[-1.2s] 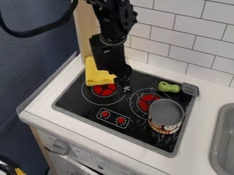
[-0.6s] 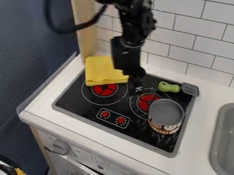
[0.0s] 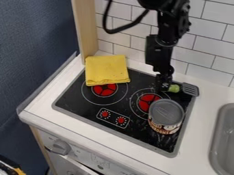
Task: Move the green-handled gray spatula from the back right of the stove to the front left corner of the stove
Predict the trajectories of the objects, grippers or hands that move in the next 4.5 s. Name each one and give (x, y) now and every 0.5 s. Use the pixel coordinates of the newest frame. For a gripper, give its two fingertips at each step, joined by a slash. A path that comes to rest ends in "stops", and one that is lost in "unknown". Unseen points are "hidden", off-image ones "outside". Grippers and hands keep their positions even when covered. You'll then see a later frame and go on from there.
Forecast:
green-handled gray spatula: (179, 88) (179, 88) (177, 90) (166, 90) (126, 83) (86, 76) (71, 94) (75, 103) stops
black robot gripper: (164, 90)/(161, 79) (169, 95)/(168, 84) (170, 97)/(169, 88) (162, 97)/(160, 89) (119, 90)/(118, 83) (77, 84)/(76, 77) (61, 102)/(62, 94) (64, 111)/(66, 103) (64, 105)/(66, 97) (62, 99)/(65, 90)

